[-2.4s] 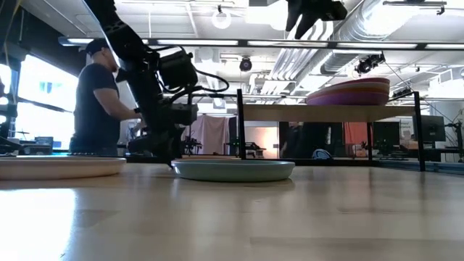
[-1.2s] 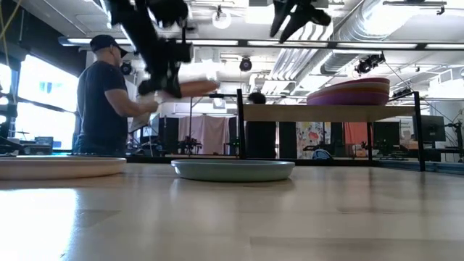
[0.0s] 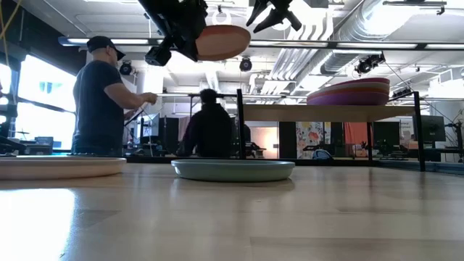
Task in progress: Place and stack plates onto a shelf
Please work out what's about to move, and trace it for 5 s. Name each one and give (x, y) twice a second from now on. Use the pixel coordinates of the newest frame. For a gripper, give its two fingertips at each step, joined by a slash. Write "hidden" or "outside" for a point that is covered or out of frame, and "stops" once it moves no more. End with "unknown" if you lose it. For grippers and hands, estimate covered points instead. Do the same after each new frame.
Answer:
orange plate: (220, 43) (223, 36) (228, 37) (229, 36) (243, 42) (266, 62) (274, 77) (274, 84) (275, 91) (275, 96) (276, 101)
robot's left gripper: (198, 59)/(198, 59) (204, 53)/(204, 53) (207, 52)/(207, 52) (206, 50)/(205, 53) (202, 39)/(202, 45) (190, 30)/(194, 35) (185, 37)/(189, 41) (182, 39)/(185, 44) stops
robot's right gripper: (248, 26)/(253, 31) (248, 27)/(253, 31) (255, 34)/(255, 35) (256, 35)/(256, 35) (268, 40)/(268, 40) (294, 59)/(294, 59) (301, 78)/(301, 78) (299, 88)/(299, 88) (293, 95)/(293, 95) (292, 95)/(292, 95) (293, 97)/(296, 98)

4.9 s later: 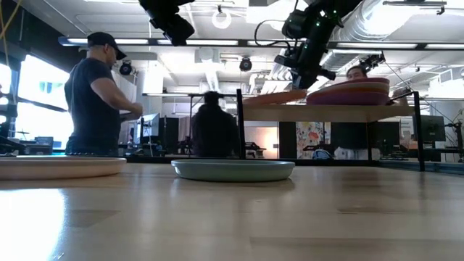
beige plate: (52, 167) (52, 167) (52, 167) (52, 167) (52, 167) (52, 167) (54, 167) (63, 163) (101, 135) (151, 83) (196, 49)
robot's left gripper: (182, 39)/(185, 44) (180, 42)/(183, 47) (158, 81)/(162, 82) (119, 111)/(123, 110) (100, 112)/(106, 109) (88, 141)/(93, 140) (76, 171)/(81, 174) (77, 170)/(77, 170) (89, 136)/(89, 136) (137, 80)/(137, 80) (168, 62)/(168, 62)
robot's right gripper: (294, 97)/(295, 98) (285, 87)/(290, 89) (268, 55)/(272, 59) (260, 44)/(264, 49) (255, 29)/(259, 35) (254, 21)/(259, 28) (256, 20)/(261, 27) (259, 22)/(264, 29) (259, 29)/(264, 35) (250, 31)/(259, 39) (243, 28)/(251, 36)

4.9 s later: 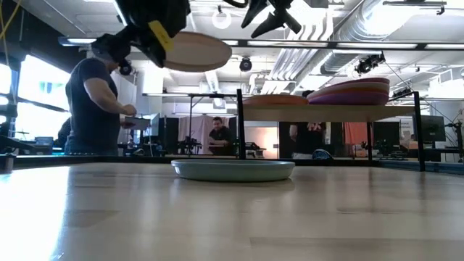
beige plate: (192, 51) (213, 38) (220, 35) (221, 36) (230, 44) (240, 54) (262, 71) (279, 86) (279, 92) (276, 95) (276, 97)
robot's left gripper: (164, 65)/(164, 65) (186, 52)/(186, 52) (194, 49)/(193, 49) (194, 49)/(193, 50) (196, 47)/(192, 54) (190, 59)/(187, 66) (181, 70)/(180, 76) (174, 77)/(174, 83) (170, 81)/(171, 87) stops
robot's right gripper: (243, 28)/(251, 36) (243, 27)/(250, 35) (246, 31)/(247, 32) (248, 33)/(248, 33) (251, 37)/(251, 37) (264, 50)/(264, 50) (283, 66)/(283, 66) (299, 85)/(299, 85) (296, 91)/(296, 91) (292, 93)/(292, 93) (289, 89)/(294, 91)

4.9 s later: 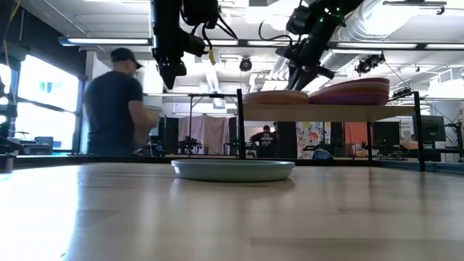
green plate: (233, 170) (233, 170) (233, 170) (233, 170) (234, 170) (230, 171) (211, 170) (205, 139) (209, 83) (214, 65) (222, 56)
robot's left gripper: (170, 82)/(171, 88) (175, 100)/(177, 102) (174, 116)/(178, 116) (182, 131)/(188, 130) (181, 153)/(188, 151) (179, 175)/(187, 175) (184, 169)/(184, 169) (186, 128)/(186, 128) (183, 72)/(183, 72) (192, 59)/(192, 59) (195, 56)/(195, 56)
robot's right gripper: (289, 91)/(294, 93) (286, 72)/(291, 75) (275, 53)/(279, 59) (267, 38)/(272, 45) (266, 31)/(271, 38) (266, 31)/(271, 38) (266, 31)/(271, 38) (265, 36)/(269, 43) (252, 29)/(257, 36) stops

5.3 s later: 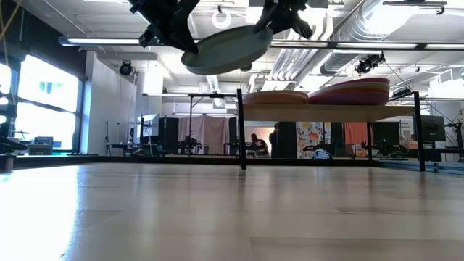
green plate: (227, 50) (230, 48) (235, 40) (242, 48) (259, 61) (270, 75) (278, 89) stops
robot's left gripper: (197, 53)/(197, 53) (200, 49)/(201, 49) (204, 51)/(207, 48) (205, 40)/(210, 35) (202, 38)/(207, 33) (198, 43)/(204, 39) (193, 48)/(199, 44) stops
robot's right gripper: (255, 34)/(259, 38) (261, 40)/(261, 40) (264, 45)/(264, 45) (268, 54)/(268, 54) (282, 65)/(282, 65) (295, 83)/(295, 83) (299, 90)/(299, 90) (295, 97)/(295, 97) (294, 97)/(294, 97) (293, 96)/(293, 96) (297, 92)/(297, 92)

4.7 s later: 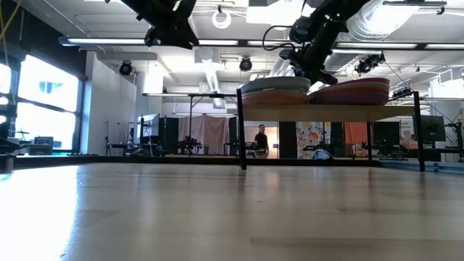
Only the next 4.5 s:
robot's right gripper: (294, 97)/(294, 97) (297, 92)/(297, 92) (295, 93)/(295, 93) (297, 94)/(297, 94) (296, 94)/(296, 94) (293, 92)/(300, 95) (298, 69)/(305, 73) (310, 56)/(318, 62) (343, 51)/(358, 58) (429, 60)/(458, 66)

